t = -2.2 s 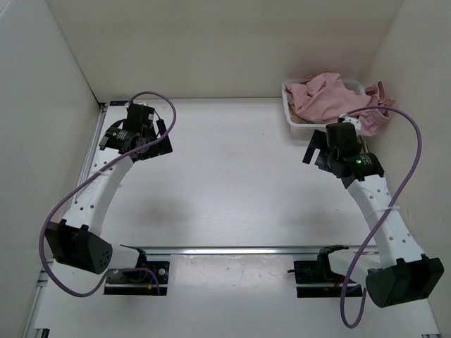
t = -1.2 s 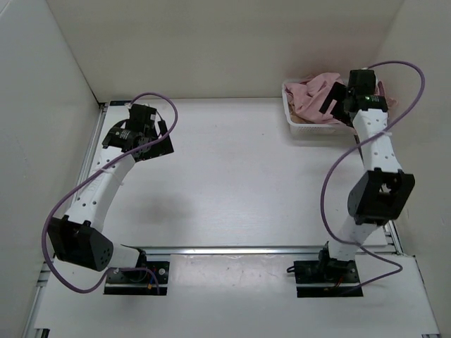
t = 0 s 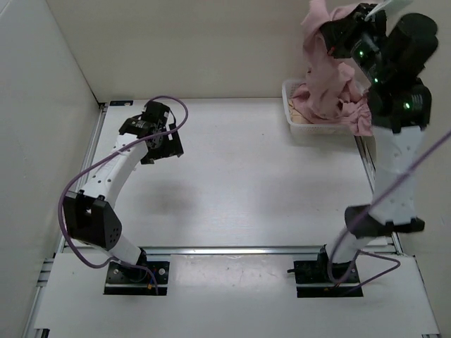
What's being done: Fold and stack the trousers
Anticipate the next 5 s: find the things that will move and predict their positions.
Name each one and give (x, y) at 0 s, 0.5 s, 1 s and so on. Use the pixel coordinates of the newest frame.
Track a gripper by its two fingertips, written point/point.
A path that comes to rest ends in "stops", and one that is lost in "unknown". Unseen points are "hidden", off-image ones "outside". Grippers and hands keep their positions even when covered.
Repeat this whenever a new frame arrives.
pink trousers: (330, 76) (306, 115) (295, 148) (293, 149) (294, 147) (265, 141) (243, 152) (238, 175) (238, 175) (232, 177) (221, 181)
robot's left gripper: (155, 161)/(177, 155) (125, 146)/(148, 133) (193, 180)/(215, 177) (204, 201)/(225, 200) (218, 197)/(218, 197) (204, 109)/(204, 109) (140, 134)/(164, 123) (150, 145)/(173, 135) (144, 150)/(168, 140) (141, 152)/(165, 143) (99, 161)/(123, 143)
robot's right gripper: (323, 24)/(323, 24) (243, 172)/(265, 170) (322, 139)/(343, 153) (326, 142)/(342, 155) (327, 140)/(327, 140) (341, 23)/(341, 23) (259, 168)/(276, 169) (302, 137)/(325, 147) (302, 133)/(315, 144) (271, 97)/(271, 97) (202, 157)/(219, 154)

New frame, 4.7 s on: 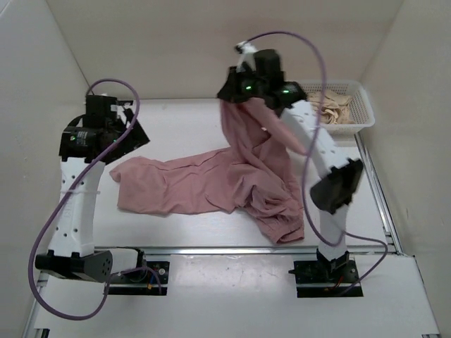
pink trousers: (227, 178) (217, 183) (217, 183) (216, 183) (215, 182) (215, 181) (215, 178) (213, 160) (216, 151) stops
robot's left gripper: (121, 154)/(145, 141) (106, 162)/(129, 145) (120, 162)/(142, 148) (121, 163)/(144, 150) (119, 164)/(142, 150) (140, 205)/(159, 191) (155, 207)/(169, 194) (164, 176)/(164, 176) (132, 140)/(151, 127) (131, 187)/(147, 172) (140, 175)/(141, 174)
robot's right gripper: (217, 97)/(219, 97) (238, 140)/(242, 139) (273, 160)/(292, 170) (269, 152)/(269, 152) (209, 108)/(227, 114) (273, 156)/(296, 163) (282, 226)/(304, 238) (291, 194)/(291, 194) (302, 147)/(323, 160) (303, 191)/(316, 209) (303, 154)/(313, 171)

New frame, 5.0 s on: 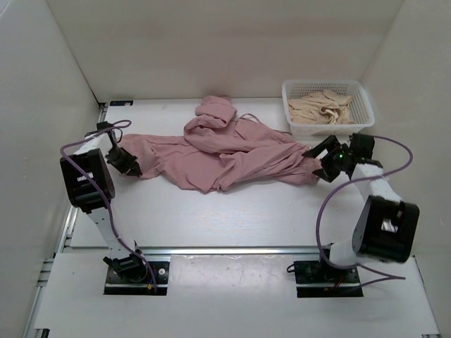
pink trousers: (216, 151) (218, 151) (222, 159) (224, 166) (224, 169) (224, 169) (225, 169) (227, 171) (228, 172) (230, 173) (235, 178)
robot's left gripper: (140, 175)/(141, 174) (132, 160)/(132, 160) (113, 129)/(113, 129) (115, 185)/(127, 171) (126, 203)/(136, 188) (129, 199)/(129, 199) (123, 185)/(123, 185) (118, 178)/(127, 168) (116, 208)/(124, 198) (119, 204)/(119, 204) (116, 192)/(116, 191)
robot's right gripper: (303, 154)/(313, 171) (296, 143)/(296, 143) (315, 119)/(315, 119) (320, 190)/(333, 207) (298, 208)/(309, 229) (303, 198)/(313, 220) (317, 199)/(317, 199) (334, 195)/(334, 195) (335, 193)/(335, 193) (340, 192)/(340, 192) (340, 186)/(353, 209)

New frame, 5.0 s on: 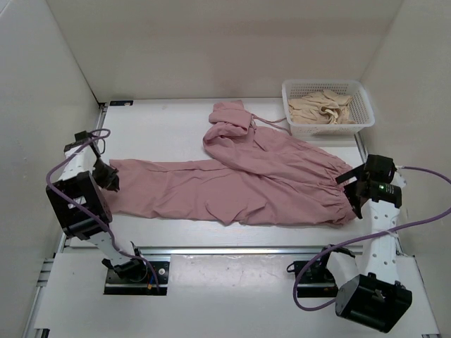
pink trousers: (235, 178) (235, 178) (235, 182) (235, 186) (235, 186) (235, 187) (234, 201) (234, 201) (234, 201) (229, 196) (226, 194)
robot's left gripper: (117, 190)/(118, 189) (148, 183)/(149, 182) (132, 196)/(133, 196) (126, 188)/(127, 187) (124, 165)/(128, 162) (137, 150)/(143, 147) (205, 136)/(219, 136) (210, 148)/(225, 145) (212, 137)/(212, 137) (144, 90)/(144, 90) (108, 137)/(114, 134)
robot's right gripper: (340, 184)/(354, 207) (284, 174)/(303, 186) (296, 198)/(311, 212) (301, 196)/(319, 212) (251, 153)/(269, 159) (246, 178)/(264, 182) (268, 168)/(290, 175) (298, 170)/(320, 181) (300, 174)/(322, 185) (299, 175)/(321, 187) (298, 179)/(320, 191)

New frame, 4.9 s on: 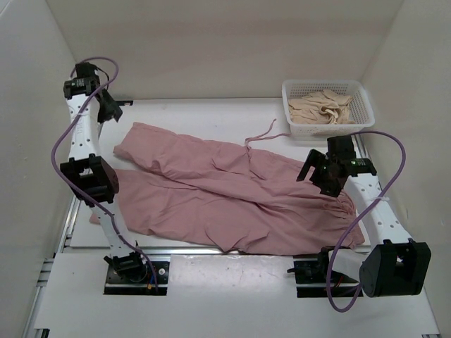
pink trousers: (226, 194) (226, 194) (226, 194) (222, 192) (222, 186) (223, 182) (223, 182) (223, 181) (221, 177) stops
robot's left gripper: (98, 132)/(116, 121) (122, 160)/(133, 153) (132, 157)/(132, 157) (116, 148)/(116, 148) (121, 137)/(121, 137) (110, 147)/(126, 134) (114, 179)/(115, 179) (126, 189)/(127, 188) (125, 165)/(128, 163) (93, 186)/(102, 177) (104, 200)/(111, 191)
robot's right gripper: (298, 179)/(320, 191) (296, 178)/(317, 190) (297, 179)/(318, 191) (306, 178)/(324, 194) (314, 166)/(324, 179) (323, 147)/(337, 166) (315, 176)/(331, 194) (312, 180)/(328, 199) (313, 182)/(330, 200) (314, 175)/(331, 193) (314, 174)/(332, 192)

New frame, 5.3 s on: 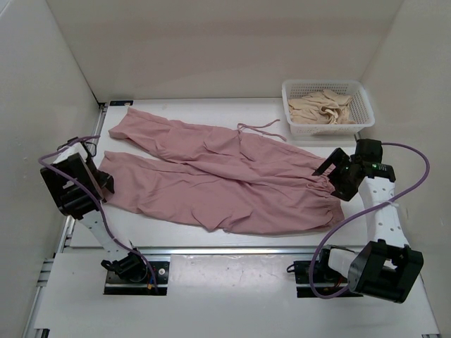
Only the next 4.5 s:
pink trousers: (221, 175) (221, 175) (221, 175) (221, 175) (221, 175) (219, 174) (219, 169) (212, 160) (221, 155) (235, 154)
robot's left gripper: (105, 201)/(112, 193) (102, 201)/(109, 191) (103, 206)/(111, 197) (106, 200)/(107, 200) (101, 192)/(101, 192) (95, 180)/(95, 180) (94, 175)/(94, 175) (87, 140)/(87, 140) (112, 114)/(112, 114) (133, 95)/(136, 92)
robot's right gripper: (314, 174)/(332, 192) (314, 175)/(331, 193) (313, 175)/(331, 193) (314, 175)/(331, 193) (314, 185)/(331, 204) (310, 213)/(320, 231) (319, 212)/(319, 212) (335, 202)/(335, 202) (342, 171)/(342, 171) (342, 155)/(348, 164)

